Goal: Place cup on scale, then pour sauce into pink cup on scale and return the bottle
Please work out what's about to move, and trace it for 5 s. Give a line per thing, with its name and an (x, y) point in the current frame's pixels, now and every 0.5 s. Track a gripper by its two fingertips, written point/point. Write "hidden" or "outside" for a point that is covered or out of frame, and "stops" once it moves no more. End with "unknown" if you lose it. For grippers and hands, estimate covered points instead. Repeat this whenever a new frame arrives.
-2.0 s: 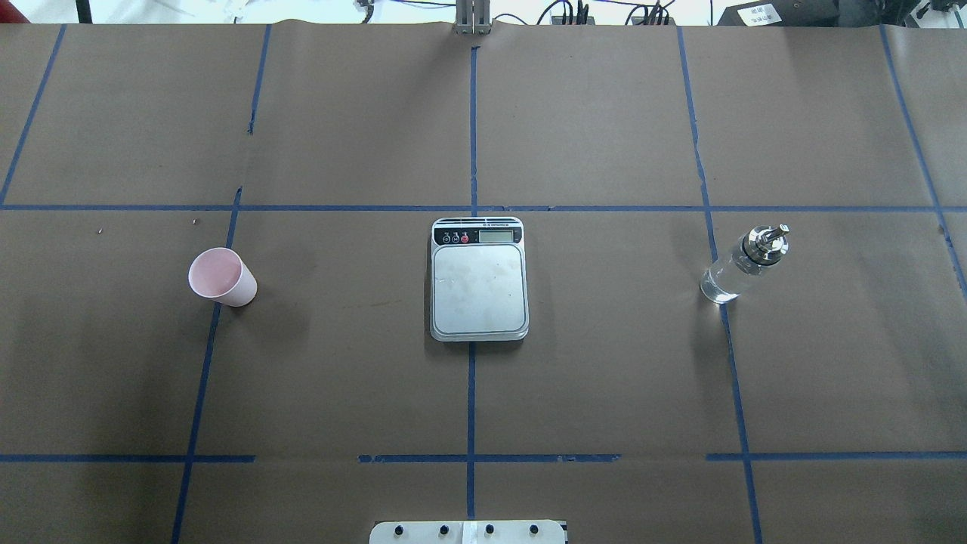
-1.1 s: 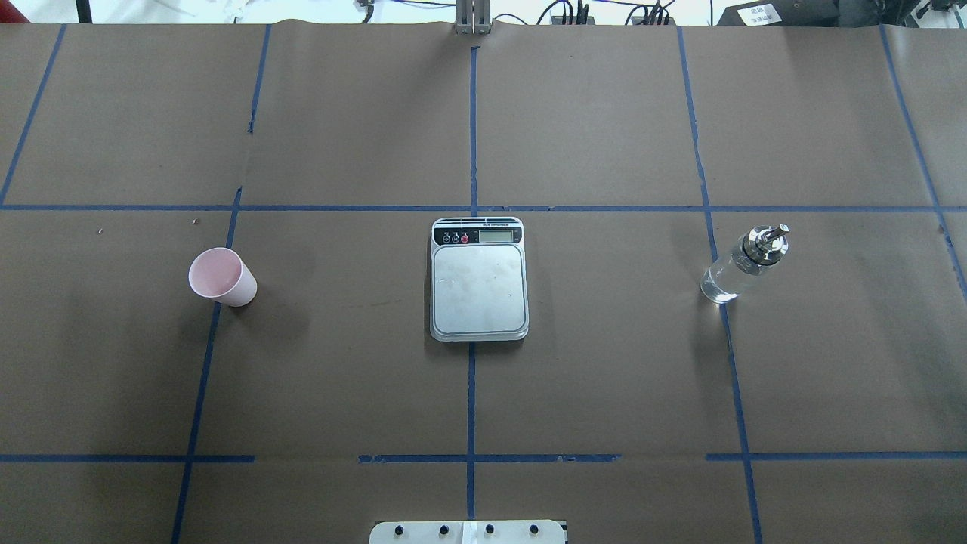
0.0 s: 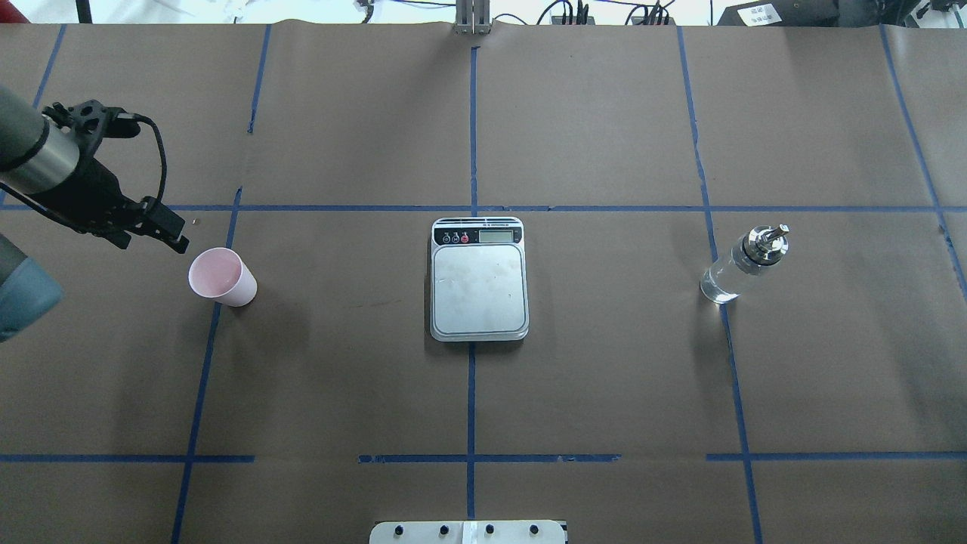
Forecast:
pink cup: (222, 277) (222, 277) (222, 277) (222, 277) (223, 276) (261, 248) (306, 233) (369, 245) (431, 257) (482, 266) (479, 266)
robot's left gripper: (124, 240)/(178, 245) (149, 268)/(202, 275) (163, 273)/(214, 280) (170, 270)/(217, 277) (191, 275)/(206, 277) (227, 254)/(229, 253) (332, 233)/(334, 233) (419, 260)/(421, 259) (449, 268)/(451, 267) (454, 270)/(456, 270) (450, 271)/(461, 268)
robot's right gripper: outside outside outside outside outside outside outside (963, 233)/outside (951, 235)/outside (950, 236)/outside (943, 238)/outside

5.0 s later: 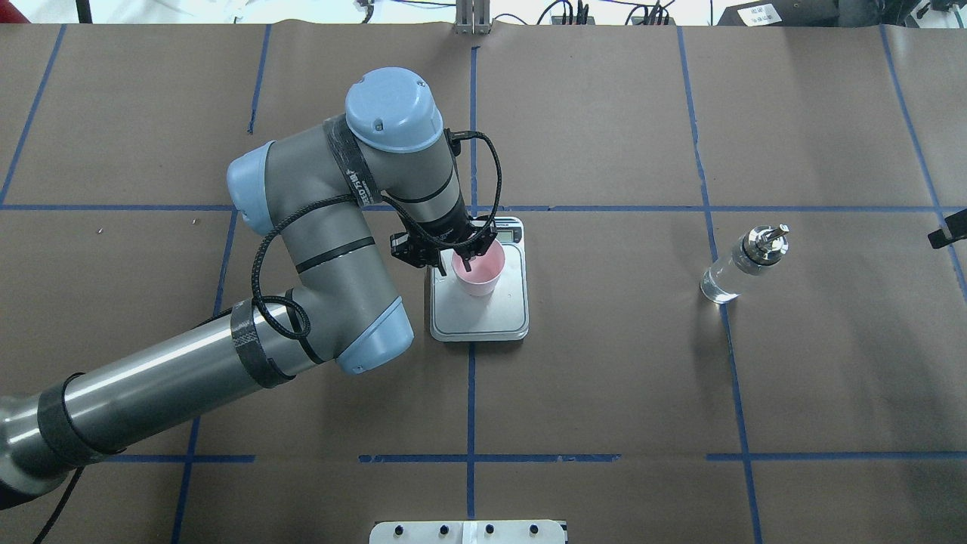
robot's left gripper: (451, 270)/(459, 269) (449, 259)/(479, 254) (422, 232)/(455, 224) (409, 214)/(442, 206) (401, 206)/(434, 197) (379, 201)/(411, 193) (359, 197)/(392, 190) stops
robot's right gripper: (944, 238)/outside (912, 241)/(965, 235) (812, 263)/(870, 262) (746, 302)/(808, 300) (722, 303)/(784, 304) (722, 284)/(786, 288) (720, 281)/(783, 285) (719, 280)/(780, 283) (712, 280)/(773, 282) (714, 281)/(775, 281) (720, 269)/(781, 269)

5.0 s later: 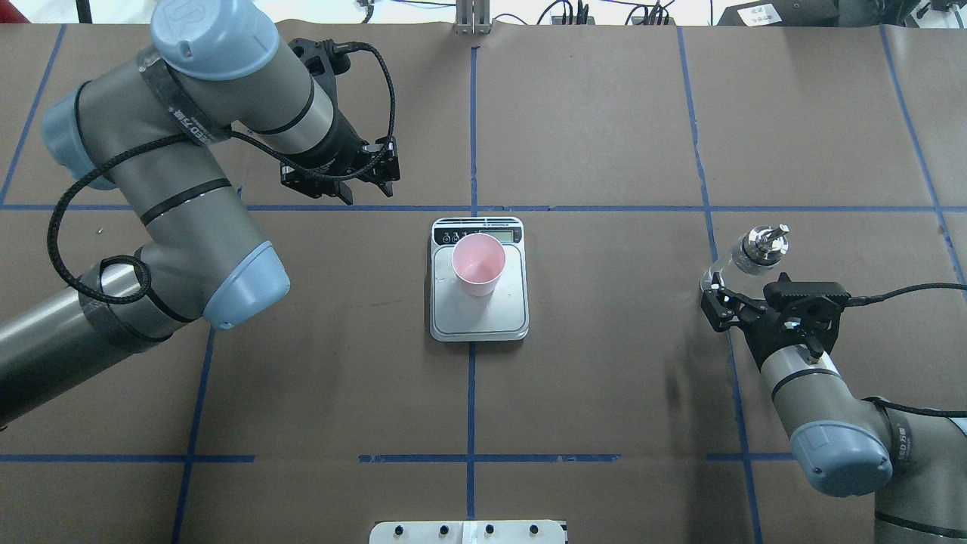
clear glass bottle with metal spout: (742, 266) (742, 266) (742, 266) (737, 262) (732, 258) (713, 238) (688, 213) (675, 201) (647, 191) (625, 188) (620, 195)
robot's left gripper: (351, 199)/(388, 192) (352, 199)/(388, 192) (352, 199)/(388, 191) (352, 199)/(389, 191) (352, 199)/(390, 191) (351, 197)/(389, 190) (340, 202)/(377, 195) (336, 204)/(374, 197) (326, 193)/(364, 187) (280, 179)/(318, 177) (235, 162)/(275, 163)
robot's right gripper: (720, 270)/(782, 270) (710, 257)/(771, 257) (712, 252)/(772, 252) (708, 252)/(763, 252) (705, 248)/(746, 246) (700, 232)/(742, 228) (669, 210)/(713, 202) (651, 186)/(695, 174) (628, 181)/(672, 168) (611, 181)/(653, 162) (611, 190)/(652, 169)

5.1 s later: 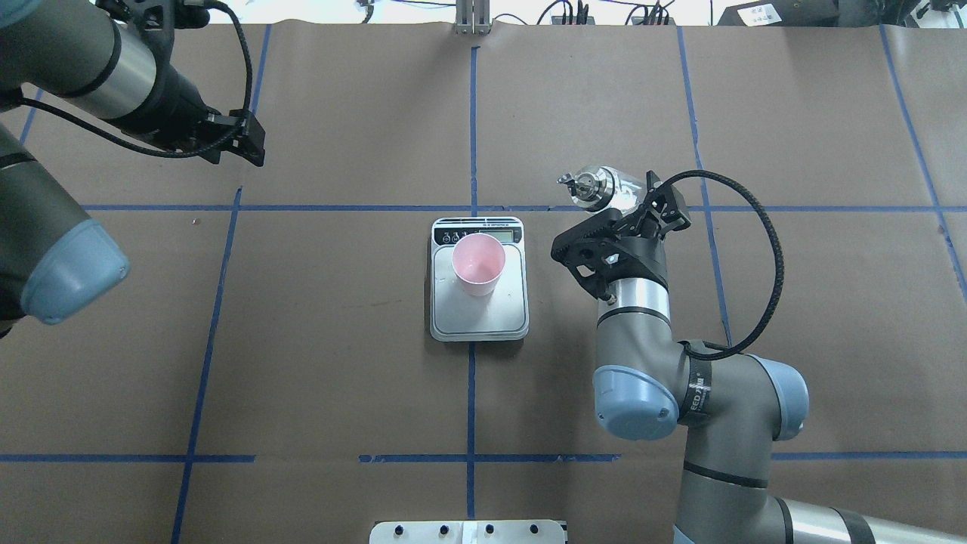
clear glass bottle with metal spout: (619, 196) (609, 219) (602, 227) (597, 225) (591, 216) (589, 212) (589, 208) (590, 203) (592, 198) stops
robot's left gripper: (223, 158)/(263, 160) (185, 153)/(227, 159) (180, 157)/(222, 163) stops
robot's right gripper: (613, 192)/(652, 171) (608, 211)/(640, 187) (603, 221)/(627, 194) (605, 223)/(624, 195) (597, 212)/(612, 183) (595, 208)/(607, 178) (599, 203)/(604, 173) (601, 197)/(601, 168) (604, 189)/(597, 160) (608, 182)/(596, 154) (609, 179)/(595, 151)

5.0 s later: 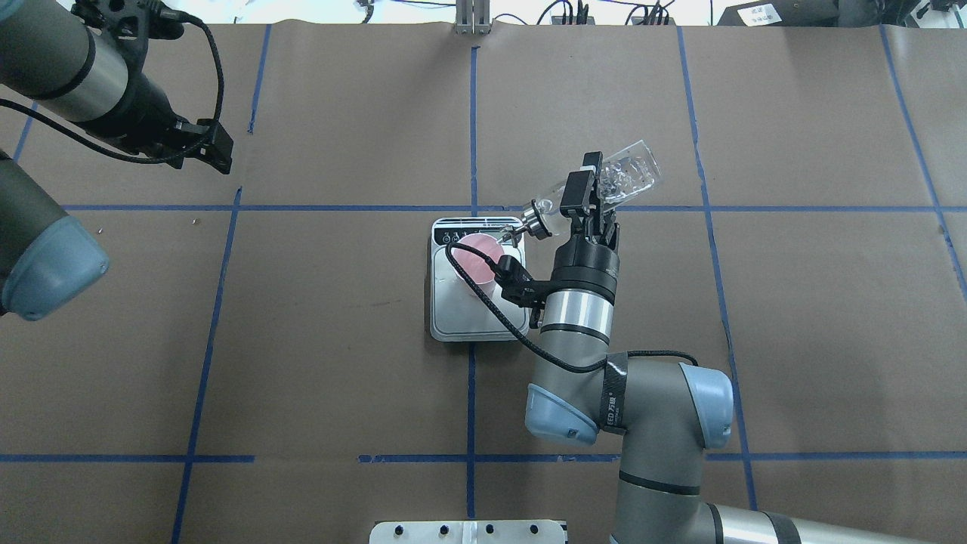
clear glass bottle with metal spout: (592, 192) (592, 188) (596, 189) (607, 195) (618, 203) (627, 212) (638, 221) (680, 239) (718, 251) (718, 258) (718, 262)
robot's left gripper: (182, 162)/(227, 167) (183, 162)/(228, 167) (184, 162)/(228, 167) (185, 161)/(229, 166) (185, 159)/(230, 165) (186, 158)/(231, 164) (186, 157)/(231, 162) (187, 157)/(232, 163) (179, 164)/(223, 169) (170, 181)/(216, 185) (171, 183)/(217, 187)
robot's right gripper: (609, 179)/(595, 152) (609, 176)/(595, 148) (610, 175)/(601, 146) (617, 181)/(616, 152) (621, 194)/(636, 163) (622, 203)/(651, 176) (617, 212)/(661, 198) (658, 227)/(703, 227) (688, 232)/(732, 238) (692, 240)/(735, 246) (695, 246)/(737, 252)

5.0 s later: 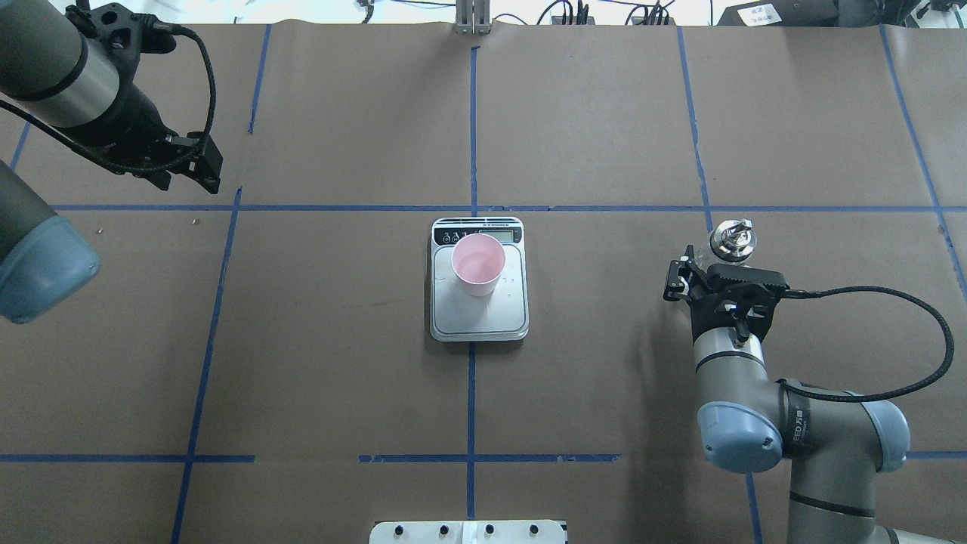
robot's left gripper: (170, 183)/(216, 187) (173, 182)/(218, 186) (174, 181)/(220, 185) (175, 180)/(221, 184) (174, 179)/(220, 183) (173, 179)/(220, 182) (174, 178)/(220, 181) (179, 172)/(225, 176) (181, 170)/(227, 174) (168, 151)/(214, 159) (119, 109)/(165, 121)
robot's right gripper: (694, 246)/(737, 252) (695, 249)/(737, 255) (697, 252)/(738, 260) (700, 252)/(741, 261) (701, 253)/(741, 262) (698, 254)/(743, 263) (690, 257)/(748, 269) (699, 284)/(760, 294) (714, 315)/(778, 323) (744, 335)/(812, 334) (788, 329)/(856, 314)

